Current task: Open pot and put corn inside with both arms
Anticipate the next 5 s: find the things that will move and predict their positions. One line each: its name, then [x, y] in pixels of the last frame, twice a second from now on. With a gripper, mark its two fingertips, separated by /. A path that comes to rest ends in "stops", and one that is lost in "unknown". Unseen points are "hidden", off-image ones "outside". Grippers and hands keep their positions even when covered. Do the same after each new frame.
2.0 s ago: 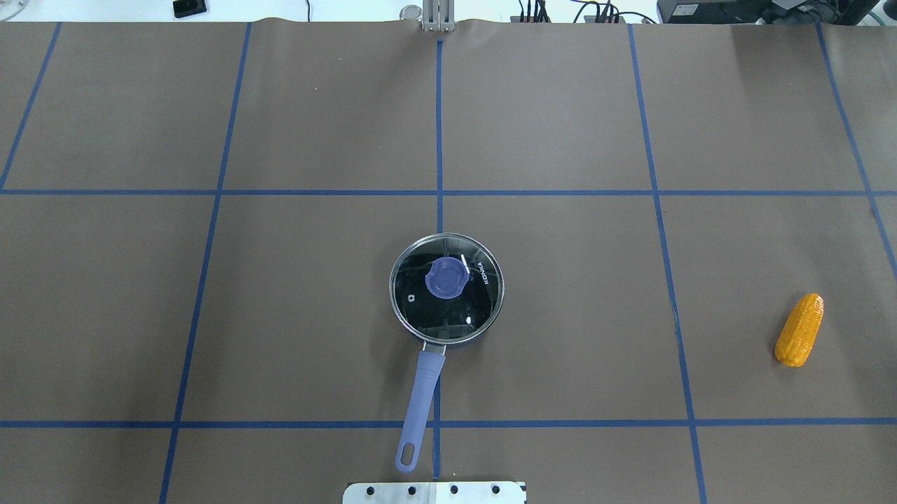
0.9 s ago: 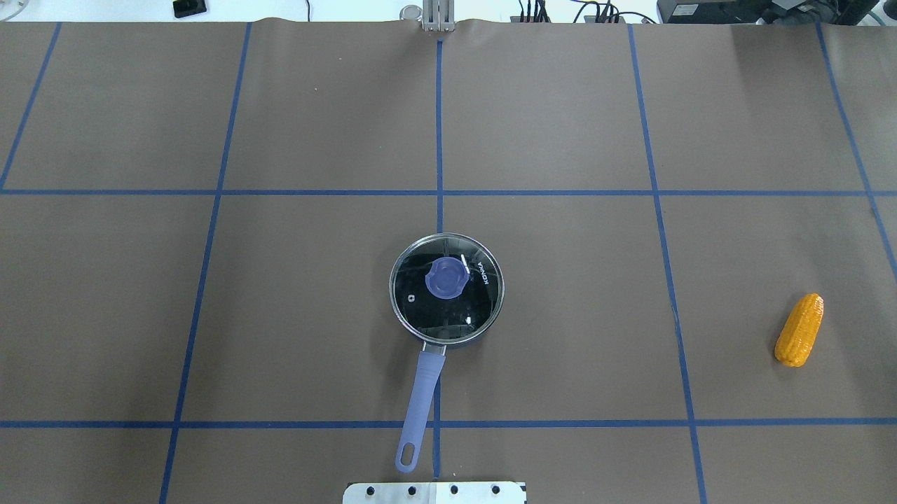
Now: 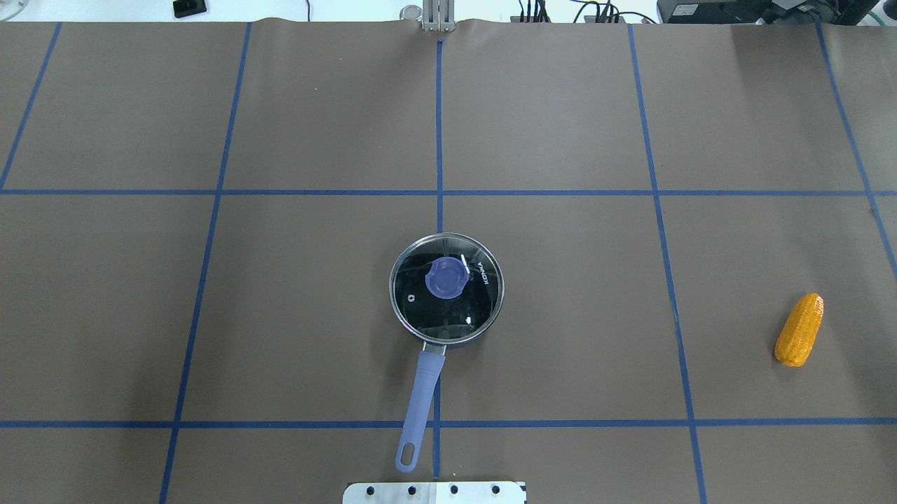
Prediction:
robot's left gripper: outside outside [10, 170]/[62, 179] [171, 206]/[231, 206] [322, 238]/[386, 237] [407, 242]/[469, 244] [417, 270]/[477, 283] [418, 282]/[475, 299] [425, 282]/[480, 298] [432, 283]/[477, 296] [433, 279]/[476, 292]
robot's right gripper: outside outside outside [857, 183]/outside [836, 194]/[892, 195] stops

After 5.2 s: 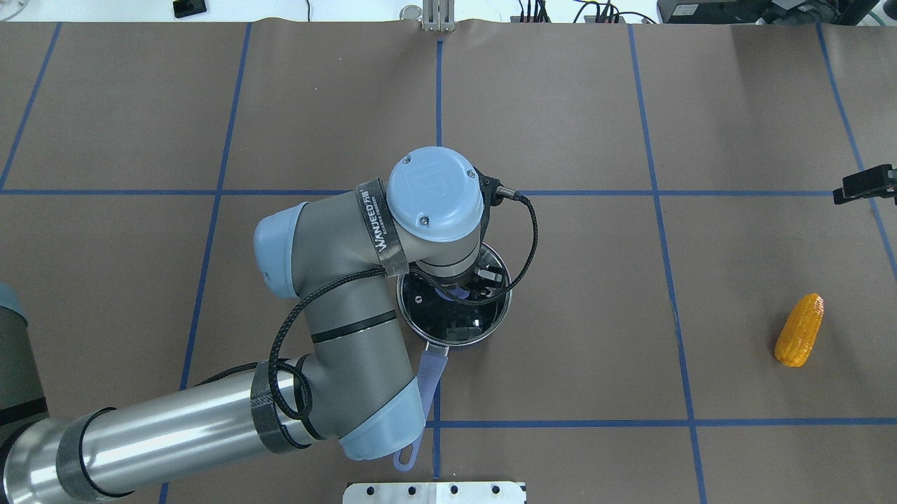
glass lid with blue knob: [454, 290] [455, 288] [456, 282] [424, 264] [325, 255] [225, 246] [164, 246] [157, 247] [149, 243] stops
robot's left gripper: [432, 278]/[475, 291] [436, 279]/[473, 290] [440, 274]/[478, 285] [373, 245]/[412, 258] [244, 216]/[277, 235] [143, 213]/[171, 237] [142, 233]/[163, 254] [134, 232]/[155, 253] [120, 227]/[140, 248] [112, 219]/[140, 248] [45, 166]/[82, 192]
robot's right gripper: [833, 199]/[888, 199] [832, 199]/[887, 199] [831, 200]/[886, 200] [826, 201]/[881, 201] [788, 210]/[841, 212] [747, 225]/[799, 228] [745, 228]/[797, 231] [745, 229]/[797, 231] [744, 229]/[796, 232] [745, 230]/[797, 233] [778, 250]/[832, 256]

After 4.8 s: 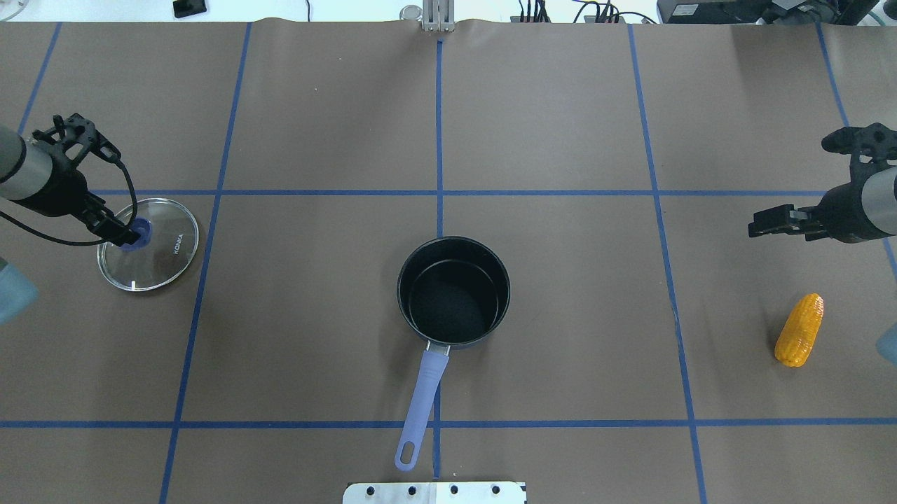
yellow corn cob: [799, 330] [799, 330] [799, 330] [799, 330] [800, 332] [796, 329] [795, 327] [796, 328] [792, 325] [747, 294] [665, 252]
robot's left gripper: [77, 187]/[112, 216] outside/[12, 161] outside outside outside outside outside outside outside outside outside
robot's right gripper: [760, 240]/[813, 245] [810, 274]/[868, 282] [775, 307]/[832, 316] [761, 319]/[814, 328] [763, 325]/[813, 333] [760, 323]/[811, 330] [775, 327]/[829, 335] [772, 326]/[820, 335] [766, 325]/[788, 329] [725, 291]/[746, 296] [588, 243]/[610, 249]

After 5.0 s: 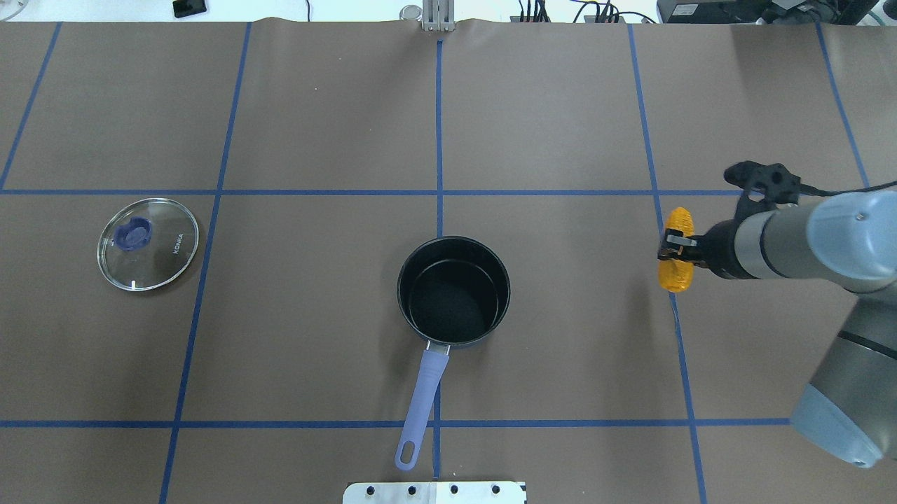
yellow corn cob: [677, 251] [504, 272] [478, 285] [469, 301] [464, 306] stops
robot's right gripper: [600, 243]/[622, 249] [481, 276]/[505, 282] [458, 293]/[481, 298] [445, 294]/[484, 301] [452, 234]/[511, 246] [616, 123]/[676, 126] [765, 122]/[826, 116] outside outside outside outside

